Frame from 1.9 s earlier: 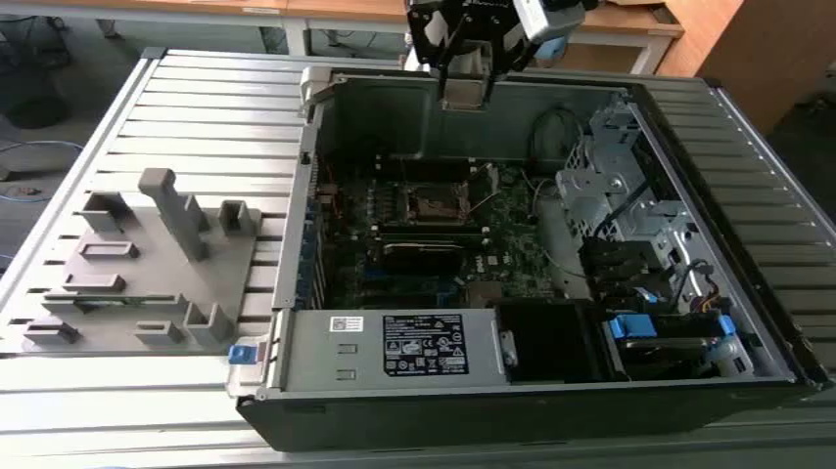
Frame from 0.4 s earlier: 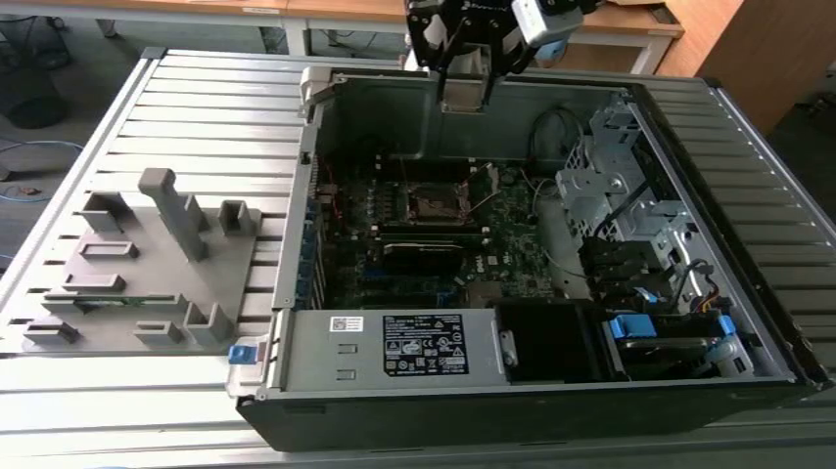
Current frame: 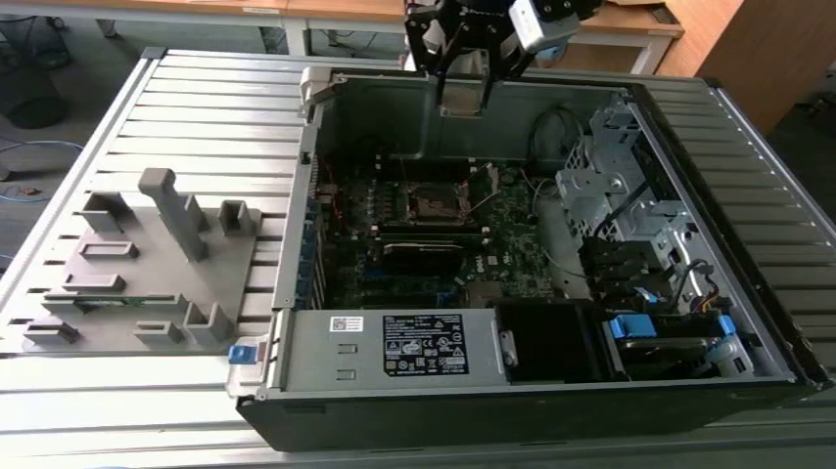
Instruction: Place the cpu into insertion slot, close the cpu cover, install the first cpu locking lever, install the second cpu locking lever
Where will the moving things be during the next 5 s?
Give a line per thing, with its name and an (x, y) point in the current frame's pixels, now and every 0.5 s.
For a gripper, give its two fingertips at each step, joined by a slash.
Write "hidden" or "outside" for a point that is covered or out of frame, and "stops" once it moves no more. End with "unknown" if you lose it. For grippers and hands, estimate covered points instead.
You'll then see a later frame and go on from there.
silver cpu chip: (461, 100) (459, 108) (458, 113) (457, 116) (456, 118) (455, 119) (455, 121) (455, 122) stops
gripper: (478, 106)/(439, 103) (476, 112)/(437, 110) (475, 115)/(437, 112) (474, 118)/(436, 116) (472, 123)/(435, 121) (472, 124)/(435, 122) (472, 125)/(434, 123) (472, 125)/(434, 123) (471, 127)/(434, 124) stops

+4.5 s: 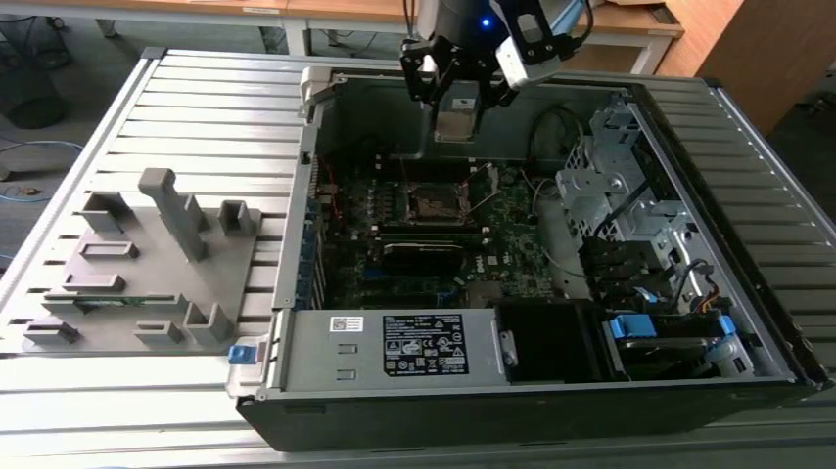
silver cpu chip: (455, 125) (453, 128) (452, 131) (450, 134) (448, 139) (447, 144) (447, 148) stops
gripper: (471, 130)/(434, 127) (470, 133)/(433, 130) (469, 134)/(433, 132) (466, 137)/(430, 135) (465, 143)/(429, 141) (464, 147)/(428, 146) (463, 150)/(428, 149) stops

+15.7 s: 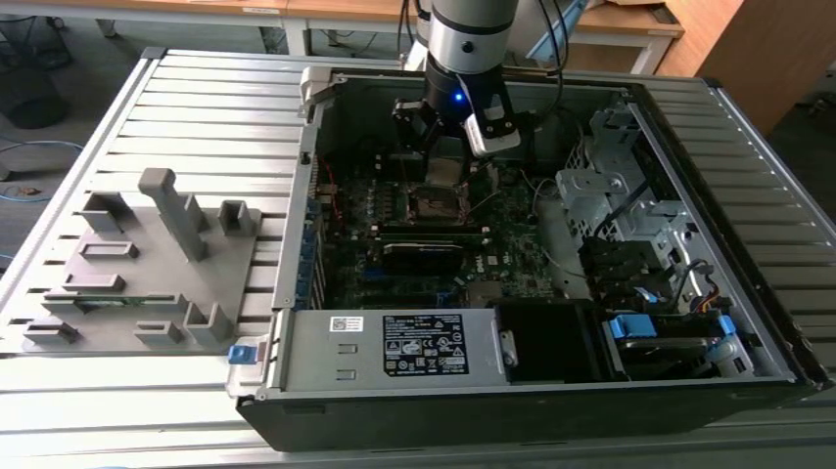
gripper: (460, 177)/(427, 172) (460, 177)/(427, 172) (460, 179)/(427, 172) (461, 181)/(428, 173) (461, 184)/(430, 173) (461, 186)/(431, 174) (461, 188)/(432, 174) (461, 190)/(434, 174) stops

